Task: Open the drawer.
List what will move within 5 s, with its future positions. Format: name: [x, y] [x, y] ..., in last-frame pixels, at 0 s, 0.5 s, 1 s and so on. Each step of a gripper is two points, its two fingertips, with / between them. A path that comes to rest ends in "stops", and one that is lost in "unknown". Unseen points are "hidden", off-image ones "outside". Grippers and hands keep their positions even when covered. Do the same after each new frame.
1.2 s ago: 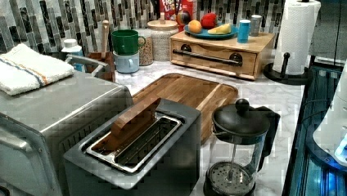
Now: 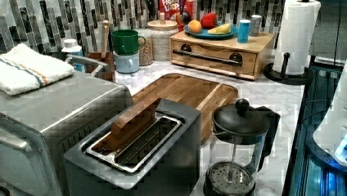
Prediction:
black robot gripper: [153, 15]/[181, 15] [158, 19]/[182, 18] [166, 24]/[186, 21] [178, 30]/[195, 24] [185, 34]/[200, 26] [187, 38]/[200, 29] [188, 38]/[201, 29] [187, 45]/[201, 36] [191, 55]/[205, 46] [197, 65]/[210, 55] [198, 71]/[211, 61]

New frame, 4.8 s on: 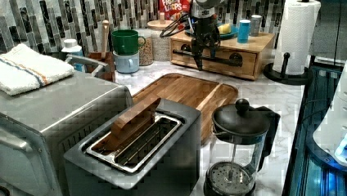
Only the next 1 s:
black robot gripper: [200, 70]/[213, 60] [195, 73]/[208, 63] [190, 76]/[203, 67]

